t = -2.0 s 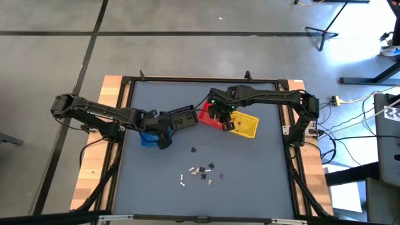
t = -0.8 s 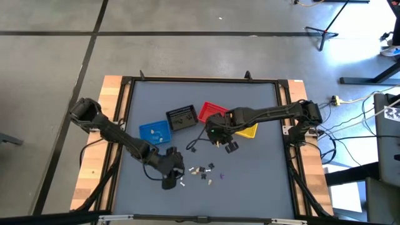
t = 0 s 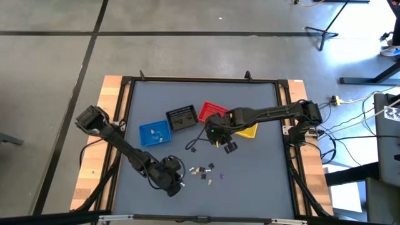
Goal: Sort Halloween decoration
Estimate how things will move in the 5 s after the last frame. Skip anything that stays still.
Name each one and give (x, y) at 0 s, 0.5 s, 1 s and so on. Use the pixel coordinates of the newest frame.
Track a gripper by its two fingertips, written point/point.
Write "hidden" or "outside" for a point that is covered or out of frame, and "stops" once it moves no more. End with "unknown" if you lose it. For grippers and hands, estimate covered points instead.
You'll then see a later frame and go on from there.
robot's left gripper: (181, 178)/(182, 182) (182, 175)/(184, 179) (182, 175)/(183, 179) (182, 175)/(183, 179) (184, 177)/(185, 181) (184, 188)/(186, 192) (183, 178)/(186, 181) (183, 178)/(186, 180) (181, 178)/(185, 180) stops

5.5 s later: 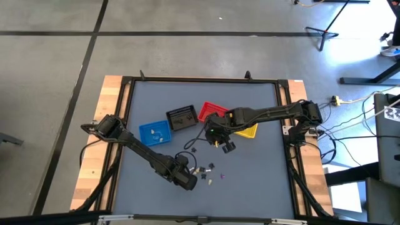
robot's left gripper: (182, 179)/(182, 179) (182, 178)/(182, 178) (185, 177)/(185, 177) (192, 170)/(192, 170) (203, 151)/(203, 151) (212, 122)/(212, 122) (210, 109)/(210, 109) stops
robot's right gripper: (214, 139)/(212, 135) (217, 139)/(214, 135) (223, 136)/(221, 132) (233, 134)/(231, 129) (245, 136)/(243, 130) (242, 137)/(241, 132) (238, 136)/(237, 131) stops

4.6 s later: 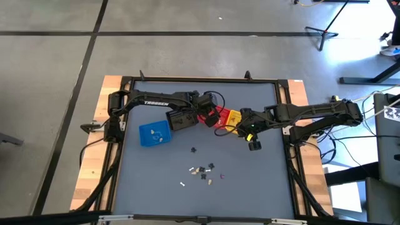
robot's left gripper: (210, 109)/(210, 109) (210, 107)/(212, 110) (208, 111)/(210, 114) (189, 136)/(190, 139) (185, 144)/(185, 148) stops
robot's right gripper: (238, 136)/(237, 131) (238, 136)/(237, 131) (238, 136)/(237, 131) (229, 142)/(229, 137) (226, 157)/(225, 152) (229, 177)/(227, 172) (228, 180)/(227, 174) (224, 180)/(221, 176) stops

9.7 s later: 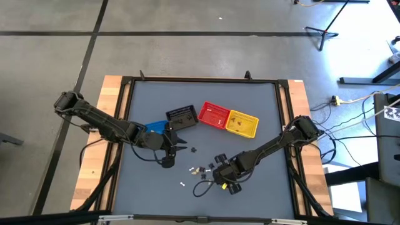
robot's left gripper: (187, 144)/(187, 148) (187, 144)/(187, 148) (187, 144)/(187, 148) (187, 144)/(187, 148) (187, 144)/(187, 148) (187, 144)/(187, 148) (187, 149)/(186, 153) (191, 165)/(190, 170) (188, 179)/(187, 185) (185, 183)/(184, 187) (183, 183)/(182, 187)
robot's right gripper: (222, 180)/(220, 177) (222, 180)/(221, 177) (219, 178)/(218, 175) (221, 162)/(219, 159) (236, 133)/(235, 131) (237, 123)/(237, 120) stops

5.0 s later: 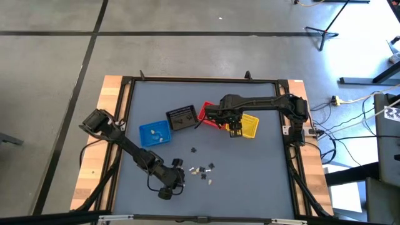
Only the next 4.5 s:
small white toy bone: (182, 184) (182, 184) hidden hidden hidden hidden hidden (212, 114) hidden hidden
robot's left gripper: (183, 183)/(182, 187) (183, 183)/(182, 186) (183, 184)/(183, 184) (183, 184)/(183, 184) (186, 184)/(186, 184) (202, 164)/(202, 164) (213, 131)/(213, 131) (212, 115)/(212, 115) (211, 113)/(212, 114) (213, 114)/(215, 118)
robot's right gripper: (236, 124)/(236, 118) (236, 124)/(235, 118) (235, 120)/(235, 113) (237, 125)/(237, 117) (237, 134)/(237, 127) (236, 140)/(236, 133) (234, 137)/(234, 130) (226, 138)/(227, 131) stops

